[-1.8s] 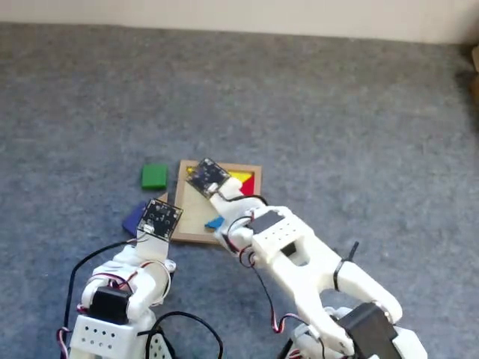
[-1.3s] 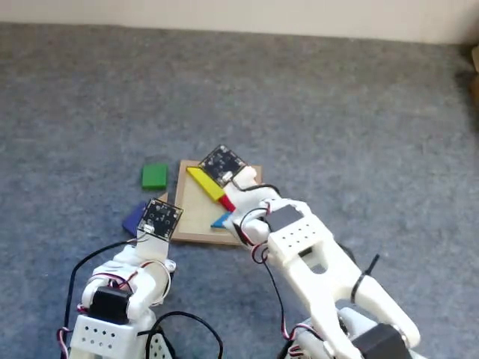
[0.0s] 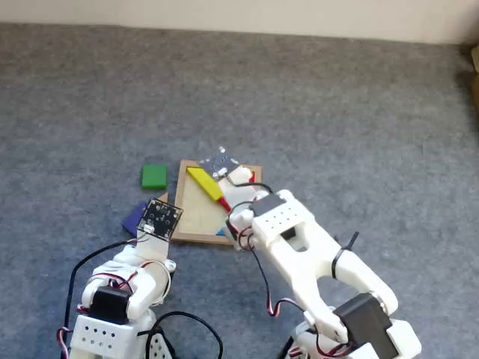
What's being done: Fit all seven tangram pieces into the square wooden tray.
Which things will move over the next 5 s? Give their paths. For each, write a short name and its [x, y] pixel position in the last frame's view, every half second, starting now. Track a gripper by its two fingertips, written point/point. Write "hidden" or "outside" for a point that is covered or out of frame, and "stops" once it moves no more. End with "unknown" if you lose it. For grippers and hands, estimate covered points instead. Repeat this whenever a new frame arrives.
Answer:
left gripper: [149, 251]/[155, 252] [149, 251]/[155, 252] [149, 251]/[155, 252] [149, 251]/[155, 252] [149, 251]/[155, 252] [149, 251]/[155, 252] [149, 251]/[155, 252] [117, 221]/[139, 241] [117, 216]/[138, 233] [117, 210]/[138, 224] [123, 199]/[149, 209]
right gripper: [230, 230]/[240, 221] [251, 211]/[264, 203] [288, 206]/[312, 205] [295, 221]/[319, 222] [298, 226]/[327, 230] [299, 235]/[326, 237] [301, 251]/[325, 250] stops

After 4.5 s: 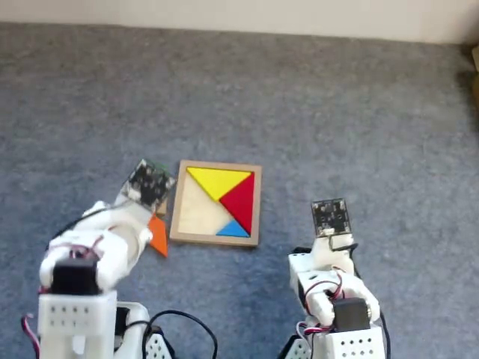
green square: [154, 177] [154, 177] [154, 177] [154, 177] [152, 177] [160, 182] [183, 195] [200, 206] [206, 213] [213, 221] [215, 218]
left gripper: [117, 210]/[138, 224] [123, 199]/[149, 209] [130, 187]/[161, 194] [136, 177]/[170, 181] [137, 175]/[167, 179] [147, 178]/[174, 183] [172, 188]/[196, 199] [189, 196]/[211, 209] [195, 200]/[215, 213] [201, 203]/[219, 216] [201, 211]/[212, 220]

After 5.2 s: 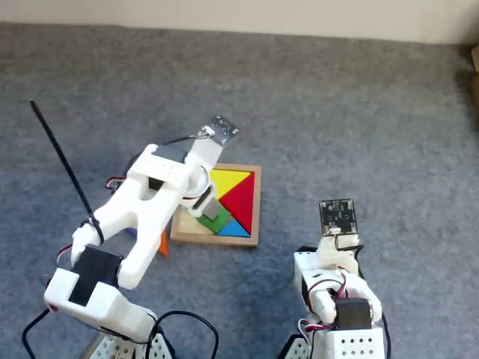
small tan triangle: hidden hidden hidden [159, 205] [159, 205] [159, 205] hidden [157, 208] [153, 206] [150, 206] [148, 208]
left gripper: [202, 211]/[213, 220] [211, 212]/[221, 220] [201, 211]/[212, 219] [164, 212]/[176, 219] [144, 212]/[159, 220] [146, 203]/[166, 214] [148, 203]/[171, 215] [149, 200]/[171, 214] [148, 195]/[168, 205] [140, 198]/[162, 211] [138, 202]/[158, 216]

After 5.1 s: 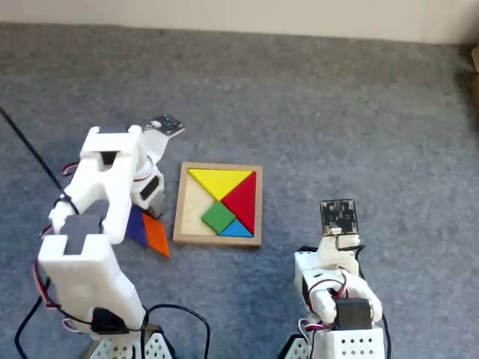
small tan triangle: [148, 208] hidden hidden hidden hidden hidden [192, 200] [192, 200] hidden hidden hidden
left gripper: [138, 203]/[157, 217] [152, 196]/[169, 204] [165, 189]/[182, 190] [180, 196]/[197, 190] [190, 200]/[208, 193] [185, 199]/[204, 191] [181, 193]/[201, 184] [180, 190]/[202, 180] [187, 191]/[210, 182] [198, 195]/[222, 188] [207, 200]/[231, 194]

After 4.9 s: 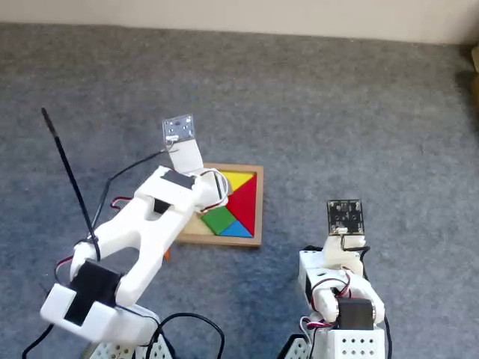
small tan triangle: hidden hidden hidden [209, 200] [209, 200] [209, 200] [208, 198] [210, 193] [212, 189] stops
orange parallelogram: [158, 236] [158, 236] [158, 236] [158, 236] [158, 236] [160, 236] [158, 236] [158, 234] [156, 233] [149, 228] [154, 209]
dark purple triangle: hidden hidden hidden hidden hidden [135, 227] [132, 226] [130, 224] [129, 222] hidden [127, 221]
large yellow triangle: [222, 180] [222, 180] [222, 180] [222, 180] [222, 180] [222, 180] [223, 179] [228, 177] stops
left gripper: [207, 198]/[231, 192] [202, 207]/[227, 203] [174, 222]/[200, 220] [151, 236]/[180, 235] [151, 244]/[181, 246] [146, 245]/[182, 249] [137, 242]/[175, 244] [136, 236]/[173, 233] [138, 229]/[170, 225] [138, 219]/[163, 218] [144, 196]/[169, 200]

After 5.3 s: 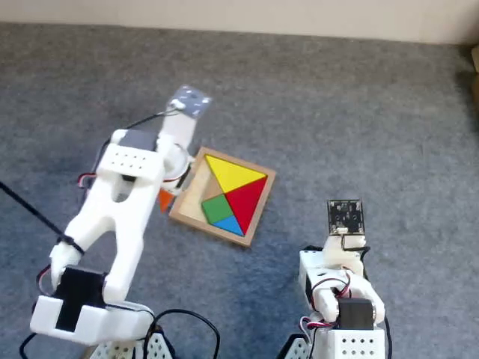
orange parallelogram: [168, 190] [192, 174] [195, 174] [200, 183] [200, 181] [201, 178] stops
left gripper: [159, 177]/[181, 188] [184, 163]/[206, 174] [186, 164]/[209, 175] [189, 171]/[212, 180] [191, 171]/[211, 180] [192, 171]/[211, 180] [183, 167]/[200, 175] [157, 166]/[174, 173] [109, 188]/[127, 195] [110, 213]/[129, 222] [110, 218]/[132, 228]

